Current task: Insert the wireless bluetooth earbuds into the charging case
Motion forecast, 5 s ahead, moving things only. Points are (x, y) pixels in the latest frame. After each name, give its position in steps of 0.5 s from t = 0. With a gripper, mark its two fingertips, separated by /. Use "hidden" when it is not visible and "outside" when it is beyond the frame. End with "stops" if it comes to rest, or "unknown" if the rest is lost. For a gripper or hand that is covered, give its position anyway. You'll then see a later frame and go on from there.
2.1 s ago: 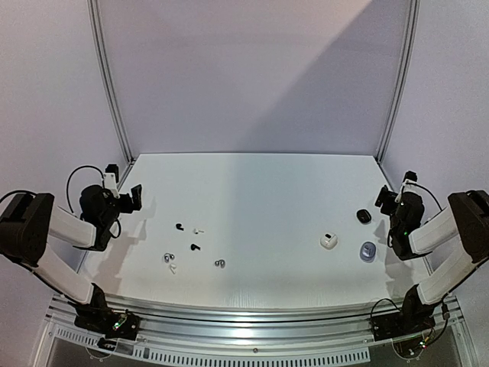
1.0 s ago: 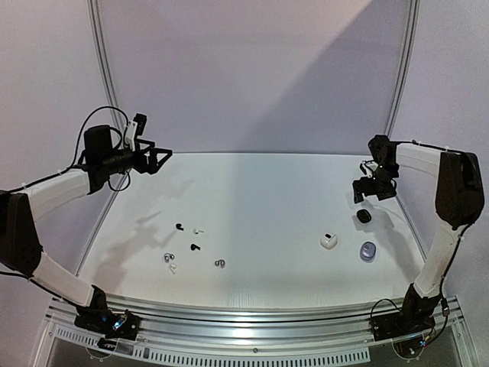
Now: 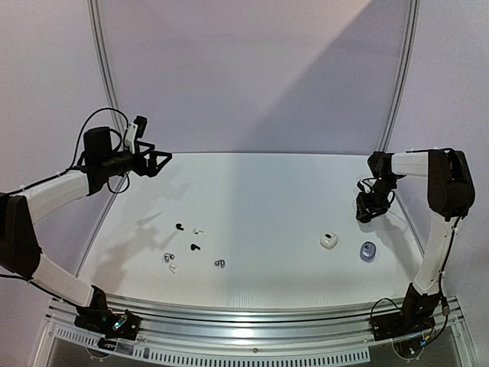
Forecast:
black charging case: (364, 216) (315, 167) (266, 117) (228, 120) (221, 121) (216, 119) (215, 119) (211, 124) stops
robot's left gripper: (154, 147)/(171, 156) (156, 137)/(169, 141) (185, 119)/(191, 120) (205, 108)/(207, 112) (213, 115)/(216, 119) (217, 116)/(219, 118) (217, 117)/(217, 118) (206, 120)/(205, 124) (208, 120)/(207, 124) (209, 120)/(208, 124) (210, 124)/(206, 133)
robot's right gripper: (358, 217)/(370, 216) (354, 203)/(364, 202) (263, 121)/(272, 108) (224, 127)/(231, 110) (217, 128)/(222, 111) (214, 127)/(219, 110) (211, 139)/(224, 103) (229, 125)/(237, 111) (217, 127)/(220, 120) (216, 128)/(217, 123) (216, 129)/(217, 126)

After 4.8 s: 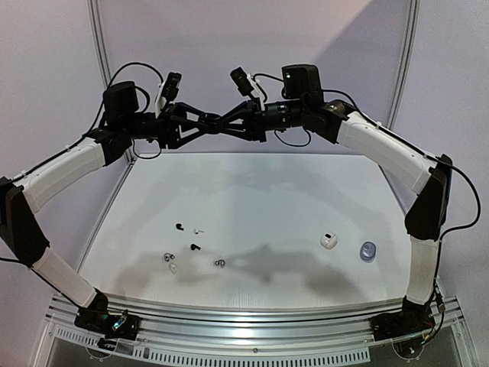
black charging case: (209, 123) (209, 125) (210, 126) (211, 131) (212, 135) stops
robot's left gripper: (210, 119)/(206, 130) (209, 127)/(207, 131) (209, 127)/(208, 132) (209, 135)/(208, 141) (210, 140)/(209, 146) (210, 141)/(209, 146) (209, 139)/(208, 145) (209, 139)/(208, 145) (209, 140)/(208, 145) stops

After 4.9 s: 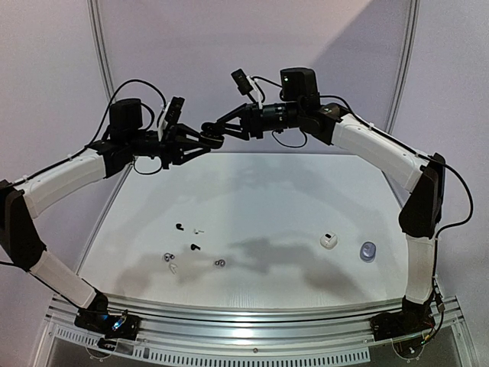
black charging case: (212, 135) (191, 139) (159, 141) (151, 148) (151, 148) (151, 148) (153, 146) (164, 133) (178, 114) (180, 106) (180, 106)
robot's left gripper: (210, 142)/(209, 148) (196, 151)/(197, 154) (158, 149)/(160, 151) (151, 156)/(154, 158) (151, 156)/(154, 158) (151, 155)/(154, 157) (151, 155)/(154, 157) (160, 142)/(164, 146) (182, 118)/(185, 123) (181, 112)/(184, 117) (182, 113)/(185, 119)
robot's right gripper: (215, 128)/(218, 124) (224, 106)/(230, 104) (208, 155)/(224, 152) (183, 243)/(196, 230) (191, 248)/(199, 238) (190, 249)/(194, 243) (192, 246)/(194, 243) (199, 105)/(204, 103) (192, 73)/(197, 71) (181, 88)/(186, 84) (181, 87)/(186, 84)

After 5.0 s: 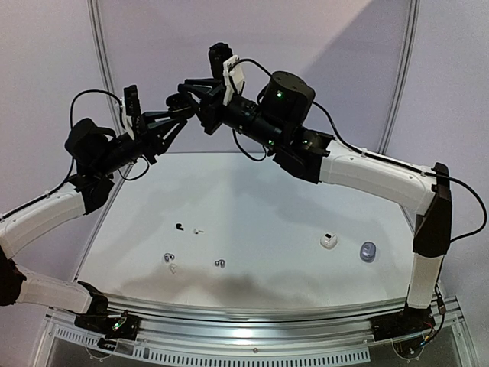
black charging case: (180, 106) (181, 109) (180, 115) (180, 119) (180, 119) (180, 119) (180, 121) (180, 122) (180, 122) (181, 121) (185, 121)
black earbud: hidden hidden hidden (283, 250) (282, 257) (282, 258) (282, 258) (282, 258) (282, 258) (269, 194) (228, 111)
robot's left gripper: (182, 113)/(185, 119) (181, 117)/(185, 121) (179, 127)/(183, 130) (178, 128)/(183, 131) (178, 128)/(183, 131) (178, 127)/(183, 131) (179, 129)/(183, 132) (179, 129)/(183, 132) (179, 129)/(183, 132) (179, 131)/(183, 134) (186, 128)/(190, 133)
robot's right gripper: (181, 87)/(186, 84) (190, 99)/(194, 96) (264, 182)/(269, 181) (280, 251)/(284, 250) (277, 256)/(287, 254) (267, 244)/(286, 239) (271, 252)/(285, 245) (273, 258)/(284, 252) (278, 258)/(282, 256) (261, 213)/(265, 211) (232, 65)/(238, 64)

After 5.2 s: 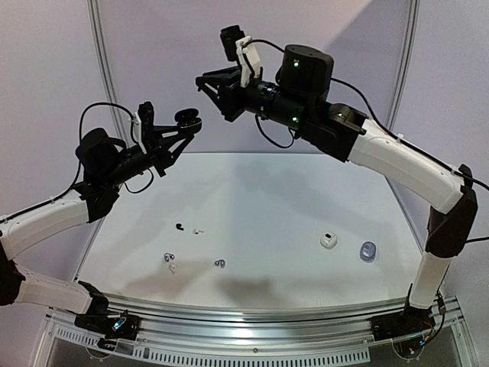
black charging case: (189, 122) (189, 122) (189, 122) (189, 122) (188, 122) (188, 122) (187, 122) (187, 122) (175, 127) (151, 137) (161, 144)
black earbud: (199, 86) (193, 103) (190, 114) (189, 119) hidden hidden hidden hidden hidden hidden hidden
robot's left gripper: (188, 128)/(192, 134) (188, 128)/(192, 134) (188, 128)/(192, 134) (188, 128)/(192, 134) (188, 128)/(192, 134) (188, 128)/(192, 134) (188, 128)/(192, 133) (187, 128)/(191, 133) (180, 129)/(184, 132) (150, 143)/(155, 144) (163, 151)/(165, 155)
robot's right gripper: (199, 80)/(203, 77) (191, 99)/(195, 95) (189, 114)/(193, 109) (190, 114)/(194, 109) (193, 113)/(197, 108) (193, 115)/(197, 110) (190, 118)/(198, 108) (185, 115)/(199, 100) (213, 74)/(235, 65) (196, 160)/(218, 154) (190, 187)/(203, 182)

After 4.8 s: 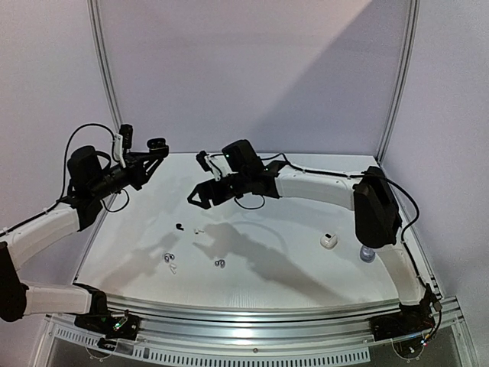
black charging case: (157, 148) (166, 138) (164, 126) (165, 123) (166, 121) (167, 119) (168, 119) (169, 121) (173, 128) (199, 119) (224, 120)
robot's left gripper: (158, 155)/(162, 157) (168, 146)/(167, 151) (167, 134)/(165, 138) (169, 132)/(167, 137) (169, 129)/(167, 133) (170, 127)/(168, 132) (171, 128)/(170, 133) (171, 128)/(170, 133) (173, 124)/(170, 137) (171, 136)/(174, 142) (161, 172)/(174, 164)
robot's right gripper: (190, 199)/(206, 192) (188, 125)/(195, 120) (181, 129)/(187, 121) (176, 127)/(179, 121) (174, 129)/(178, 122) (174, 130)/(177, 126) (174, 129)/(176, 124) (174, 128)/(176, 124) (177, 131)/(178, 128) (199, 125)/(202, 123) (230, 122)/(234, 119)

